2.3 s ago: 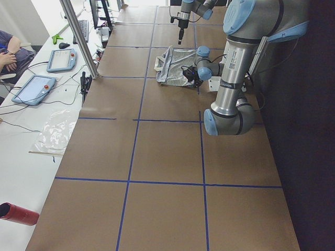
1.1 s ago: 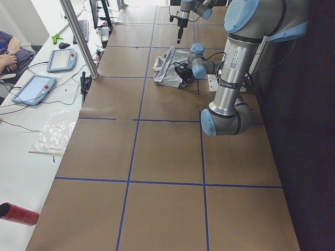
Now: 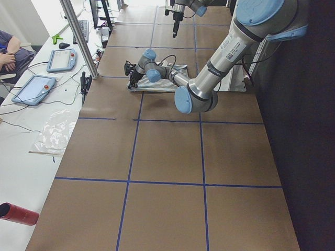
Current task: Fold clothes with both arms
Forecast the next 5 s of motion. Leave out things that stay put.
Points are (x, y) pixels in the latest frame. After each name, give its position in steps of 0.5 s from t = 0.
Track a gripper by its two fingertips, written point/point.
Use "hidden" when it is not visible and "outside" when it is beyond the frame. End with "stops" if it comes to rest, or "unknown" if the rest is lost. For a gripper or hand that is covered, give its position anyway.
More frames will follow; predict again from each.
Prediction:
robot's left gripper: (129, 88)/(129, 88) (125, 85)/(125, 85) (121, 86)/(122, 82) (117, 87)/(118, 77) (131, 86)/(132, 75) (140, 83)/(141, 72) (142, 85)/(142, 74) stops
robot's right gripper: (174, 39)/(175, 37) (173, 39)/(174, 37) (172, 39)/(174, 37) (169, 43)/(171, 41) (170, 57)/(172, 51) (176, 68)/(177, 61) (180, 72)/(180, 63) (181, 72)/(180, 64) (181, 72)/(180, 63) (180, 70)/(179, 62) (180, 66)/(179, 58)

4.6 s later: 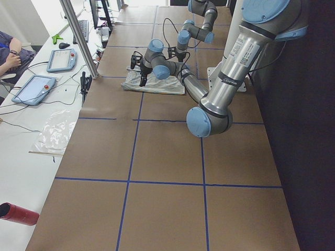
robot's right gripper: (180, 70)/(179, 61) (180, 66)/(179, 57) (177, 62)/(176, 54) (170, 66)/(169, 58) (172, 71)/(170, 62) (174, 71)/(172, 62) (174, 71)/(172, 61) (173, 70)/(171, 61) (173, 69)/(171, 60) (171, 68)/(170, 59) (170, 61)/(168, 52)

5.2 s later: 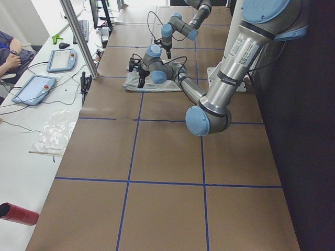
robot's left gripper: (139, 87)/(140, 76) (139, 87)/(140, 76) (140, 87)/(142, 76) (140, 87)/(142, 76) (141, 87)/(142, 76) (141, 86)/(142, 75) (144, 86)/(144, 74) (166, 80)/(160, 69) (185, 83)/(177, 76) (188, 90)/(180, 83) (189, 92)/(181, 85)
robot's right gripper: (169, 59)/(167, 50) (160, 61)/(158, 52) (150, 70)/(148, 61) (150, 71)/(148, 62) (147, 66)/(145, 57) (141, 53)/(138, 45) (140, 52)/(138, 44) (153, 51)/(153, 45) (160, 49)/(159, 44) stops

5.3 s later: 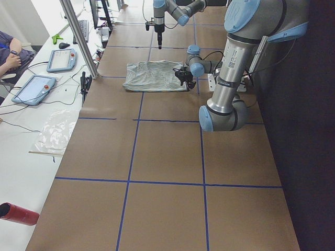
robot's left gripper: (188, 91)/(182, 86) (184, 89)/(183, 89) (184, 85)/(183, 85) stops
robot's right gripper: (160, 50)/(160, 44) (160, 50)/(160, 44) (161, 51)/(162, 45) (169, 59)/(174, 54) (175, 66)/(182, 61) (176, 69)/(184, 65) stops

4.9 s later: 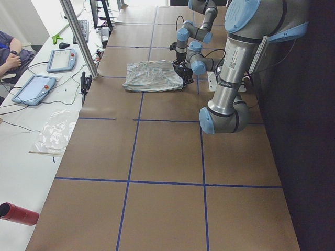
striped shirt: (154, 76) (154, 76) (154, 76) (154, 76) (156, 76) (158, 77) (161, 79) (160, 80) (159, 81) stops
robot's left gripper: (184, 86)/(184, 85) (184, 86)/(184, 86) (184, 85)/(184, 85) (183, 85)/(183, 85) (188, 83)/(188, 83) (201, 81)/(201, 81) (189, 75)/(188, 75) (174, 78)/(174, 77) (163, 80)/(163, 80) (150, 80)/(150, 80) (125, 89)/(120, 81)
robot's right gripper: (177, 70)/(184, 66) (178, 70)/(183, 67) (179, 69)/(182, 68) (180, 69)/(180, 68) (182, 68)/(182, 67) (194, 67)/(194, 67) (177, 65)/(177, 64) (158, 67)/(159, 67) (151, 69)/(152, 69) (147, 71)/(148, 71) (129, 65)/(136, 63)

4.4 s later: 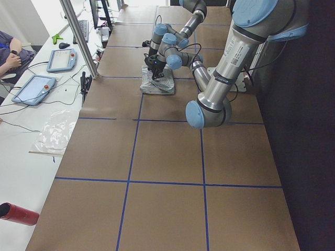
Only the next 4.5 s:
robot's left gripper: (154, 79)/(153, 79) (126, 88)/(121, 80) (125, 89)/(120, 79) (125, 91)/(121, 81) (125, 91)/(121, 81) (126, 92)/(121, 82) (120, 92)/(117, 82) (111, 107)/(113, 95) (105, 136)/(116, 123) (118, 154)/(128, 139)
robot's right gripper: (149, 70)/(149, 70) (130, 66)/(137, 64) (133, 65)/(140, 60) (150, 76)/(151, 68) (147, 78)/(147, 68) (136, 71)/(136, 61) (128, 55)/(127, 46) (134, 26)/(133, 20) (150, 10)/(149, 5) (161, 7)/(160, 3)

